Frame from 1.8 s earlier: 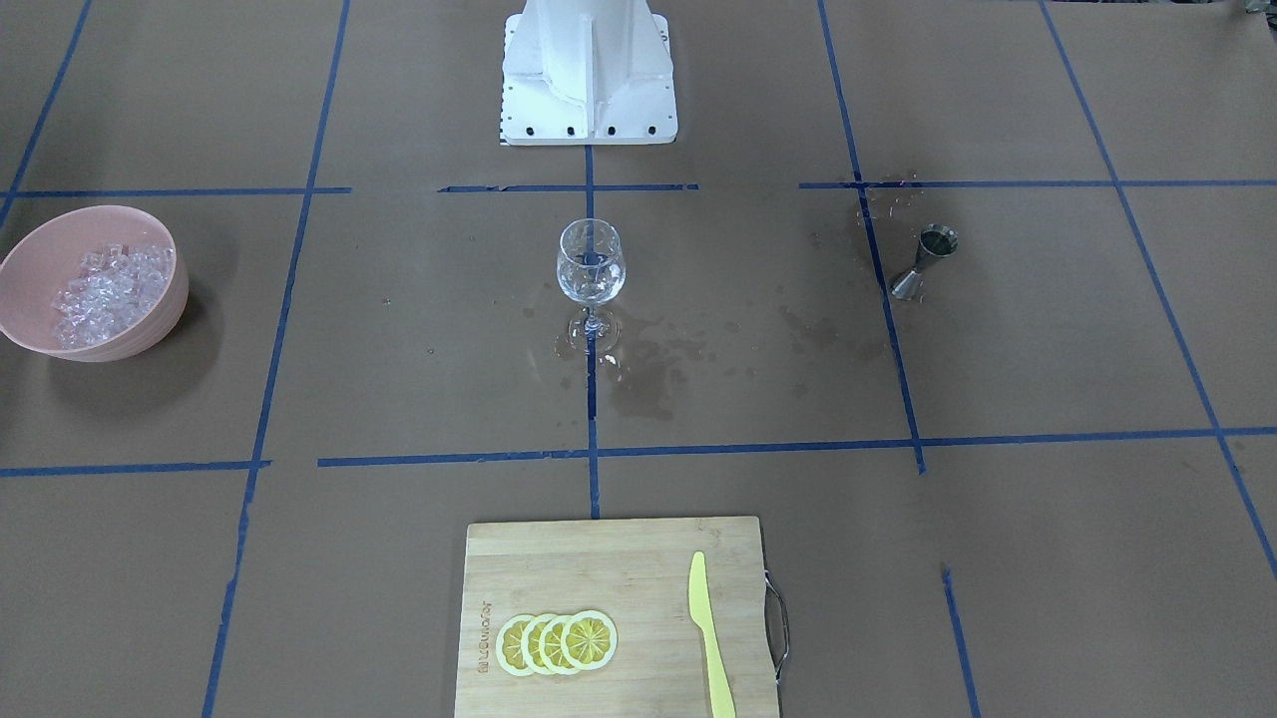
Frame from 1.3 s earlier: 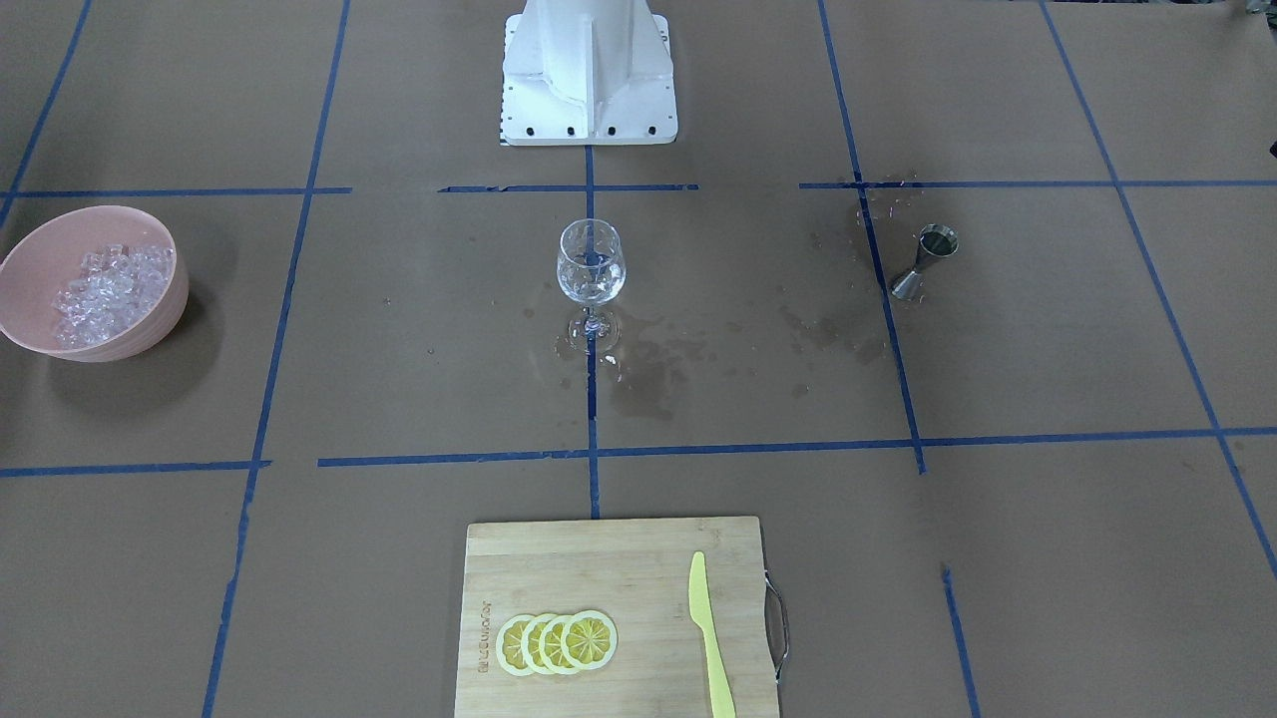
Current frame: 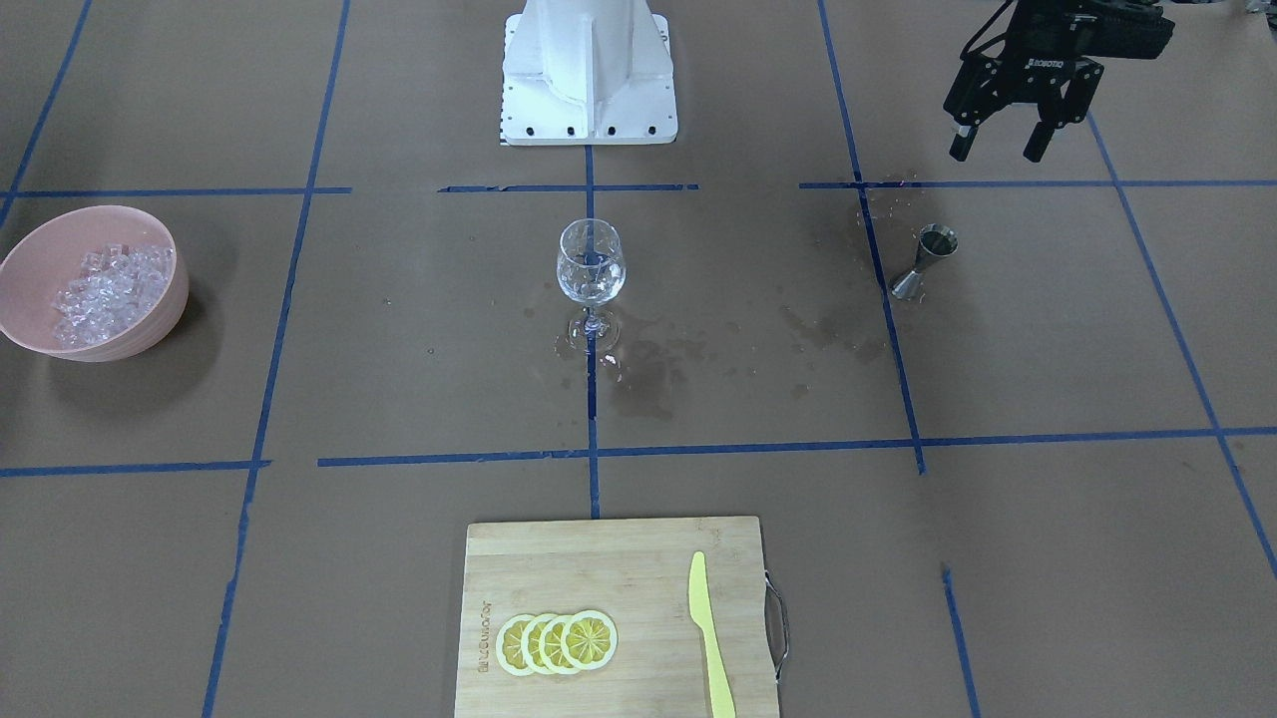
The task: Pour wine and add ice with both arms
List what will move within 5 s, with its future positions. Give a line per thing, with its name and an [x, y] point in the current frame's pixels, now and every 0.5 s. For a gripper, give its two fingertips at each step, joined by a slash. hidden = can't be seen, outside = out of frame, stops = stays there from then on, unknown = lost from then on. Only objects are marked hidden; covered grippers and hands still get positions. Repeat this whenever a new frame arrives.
robot's left gripper: [1028, 162]/[959, 161] [991, 156]/[928, 164] [969, 152]/[905, 160] [957, 184]/[892, 192] [938, 215]/[876, 223] [934, 234]/[873, 243] [951, 245]/[890, 255] [939, 260]/[881, 270] [942, 267]/[887, 277] [947, 274]/[900, 283] [944, 278]/[902, 287]

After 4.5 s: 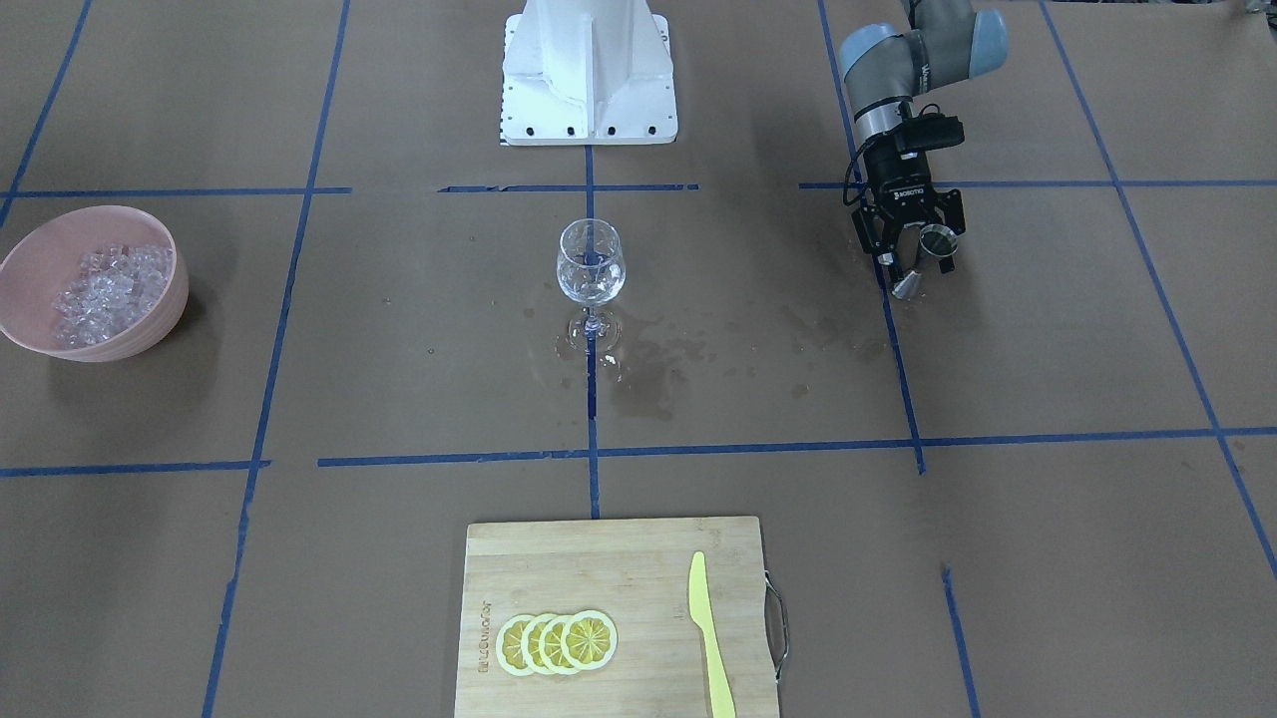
steel jigger: [922, 261] [922, 261] [922, 261] [922, 261] [924, 253] [927, 243] [928, 234] [918, 223] [900, 212] [847, 204] [791, 200]
robot's left gripper: [948, 273]/[900, 283] [945, 278]/[901, 287] [940, 282]/[905, 289] [935, 285]/[912, 290] [924, 278]/[911, 280] [928, 270]/[913, 272] [937, 266]/[920, 268] [937, 257]/[920, 257] [908, 252]/[889, 252] [859, 245]/[838, 244] [794, 239]/[772, 237]

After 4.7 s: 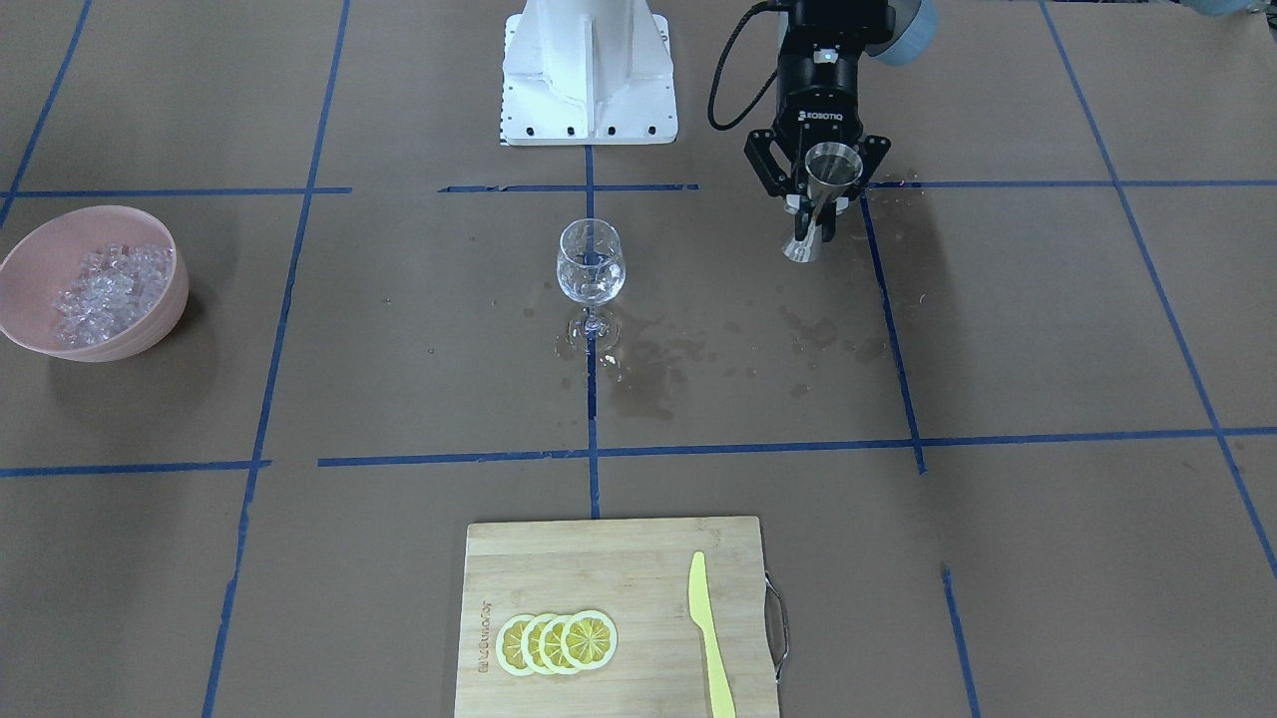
steel jigger: [820, 199] [762, 201] [720, 205] [691, 211] [676, 216] [669, 221] stops
robot's left gripper: [829, 241]/[807, 240] [768, 242]/[746, 239] [719, 245]/[699, 242] [694, 252]/[675, 250] [680, 252]/[661, 249] [676, 255]/[660, 253] [673, 263]/[658, 262] [673, 261]/[661, 263] stops
robot's right gripper: outside [0, 256]/outside [33, 251]/outside [60, 246]/outside [70, 247]/outside [71, 247]/outside [72, 247]/outside [76, 247]/outside stops

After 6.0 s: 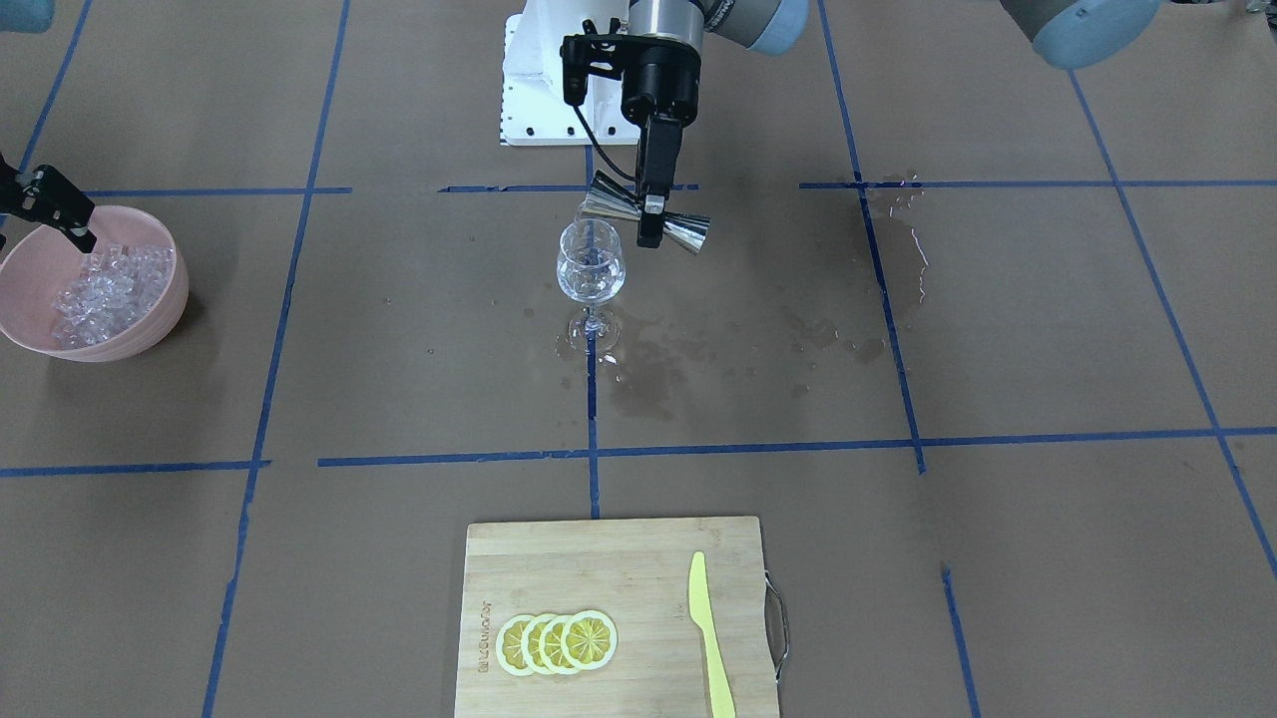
steel jigger: [646, 213] [650, 213] [657, 210] [664, 206] [671, 202] [711, 209] [761, 216] [826, 208] [890, 200] [949, 193] [986, 188]
robot's left gripper: [651, 243]/[649, 248] [655, 243]/[653, 249] [653, 235]/[650, 241] [665, 235]/[657, 240] [675, 233]/[661, 237] [711, 242]/[694, 244] [771, 252]/[753, 253] [834, 245]/[814, 245] [899, 236]/[879, 235] [968, 226]/[947, 226] [994, 224]/[973, 224]
robot's right gripper: [84, 251]/outside [85, 251]/[0, 252] [85, 251]/[0, 252] [86, 251]/[1, 252] [86, 250]/[2, 252] [87, 249]/[2, 251] [86, 250]/[1, 252] [91, 254]/[5, 256] [108, 263]/[22, 265] [118, 271]/[33, 273] [127, 278]/[46, 280]

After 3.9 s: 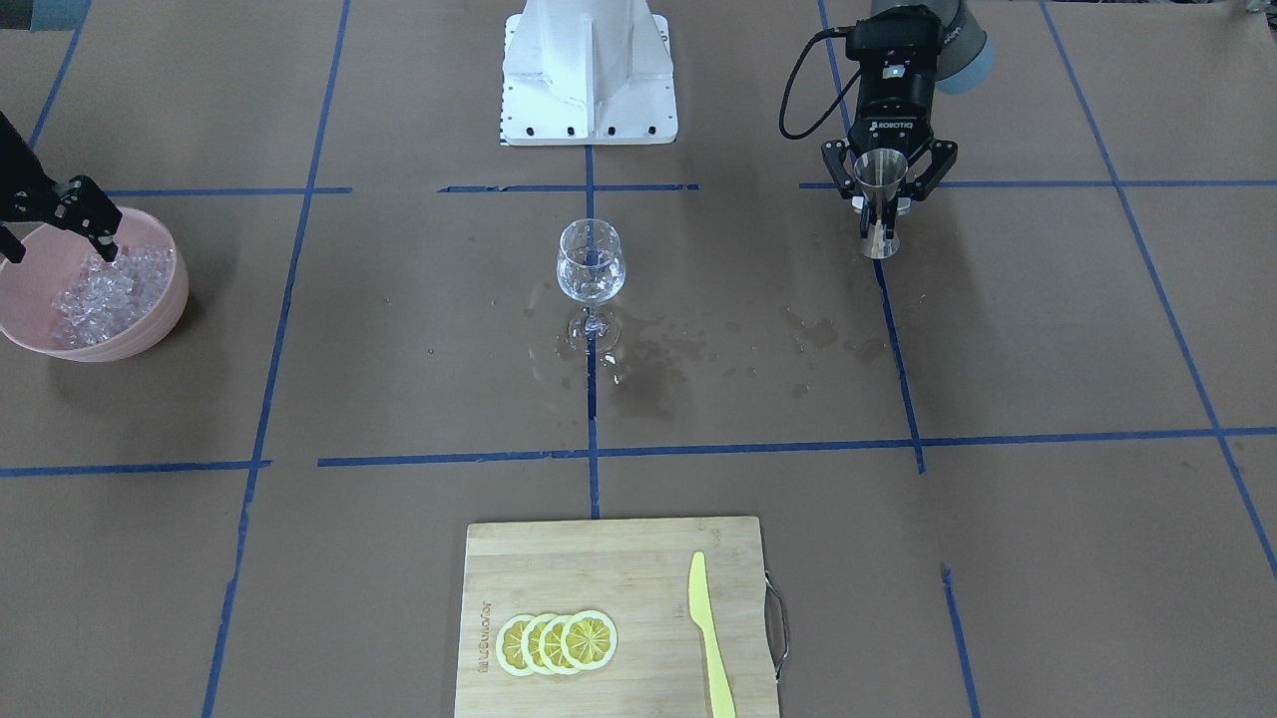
steel jigger: [880, 201] [938, 194] [983, 189] [999, 187] [1010, 185] [1011, 185] [1012, 185] [1014, 193] [1020, 216] [1020, 230] [1006, 240]
clear ice cube: [100, 297] [100, 297] [100, 297] [100, 297] [100, 297] [100, 297] [99, 293] [96, 279] [92, 259] [96, 247] [101, 239]
robot's left gripper: [886, 238]/[866, 237] [960, 227]/[939, 227] [991, 224]/[970, 224] [1005, 224]/[983, 224] [1019, 222]/[997, 222] [1020, 221]/[998, 221] [1020, 222]/[998, 221] [1020, 227]/[998, 226] [1025, 254]/[1005, 253] [1028, 270]/[1010, 269] [996, 268]/[980, 268]
robot's right gripper: [105, 260]/[19, 262] [116, 270]/[31, 273] [126, 276]/[44, 278] [131, 288]/[58, 291] [127, 295]/[68, 298] [121, 297]/[73, 300] [106, 296]/[88, 298] [101, 278]/[83, 280] [98, 257]/[80, 259] [103, 243]/[85, 246] [102, 236]/[84, 239]

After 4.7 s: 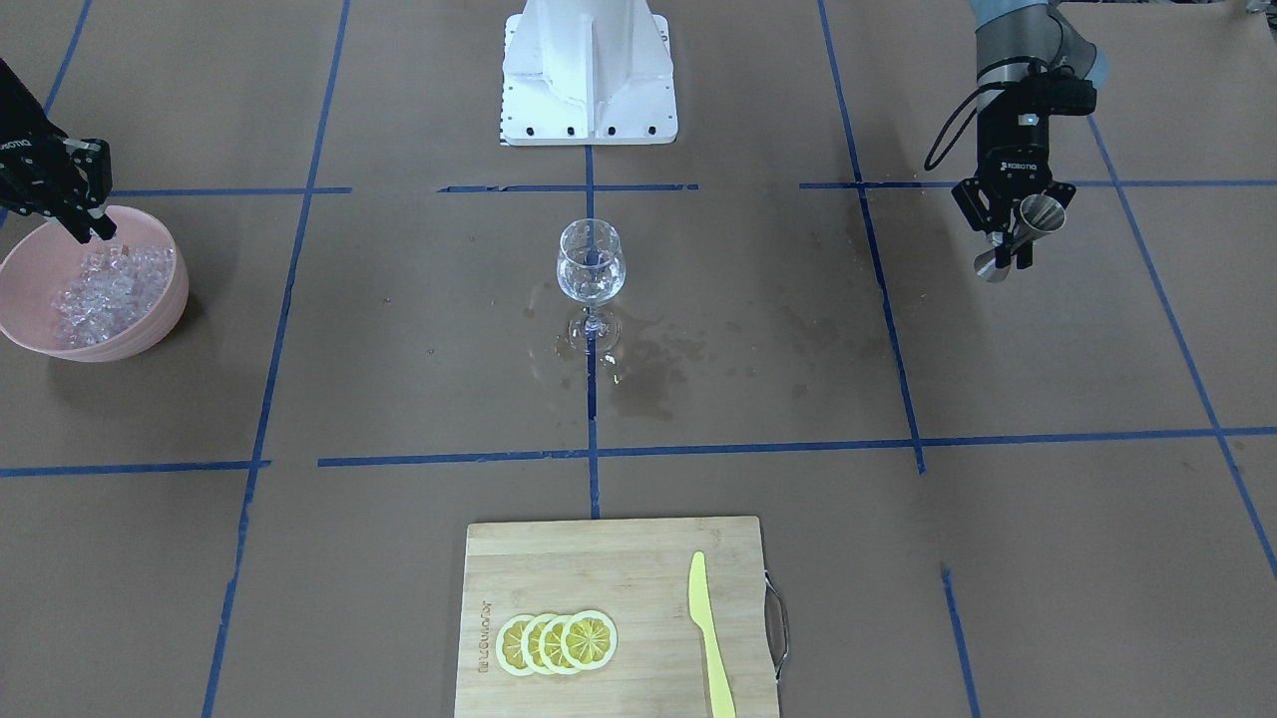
steel jigger: [1020, 237] [992, 242] [964, 246] [936, 251] [931, 252] [928, 253] stops
clear ice cube: [98, 241] [104, 237] [109, 234] [115, 230] [121, 227] [128, 225] [130, 225] [133, 225] [139, 223] stops
robot's left gripper: [1022, 269]/[1004, 268] [972, 274]/[956, 274] [948, 276]/[933, 275] [935, 279]/[920, 278] [935, 280]/[920, 279] [932, 280]/[917, 279] [928, 280]/[912, 279] [933, 280]/[906, 278] [939, 277]/[892, 274] [942, 270]/[877, 263] [963, 259]/[897, 250]
robot's right gripper: [105, 240]/[87, 243] [102, 232]/[85, 235] [108, 229]/[91, 233] [115, 228]/[98, 232] [119, 227]/[102, 231] [126, 227]/[109, 231] [128, 227]/[111, 231] [128, 226]/[112, 230] [133, 224]/[117, 228] stops

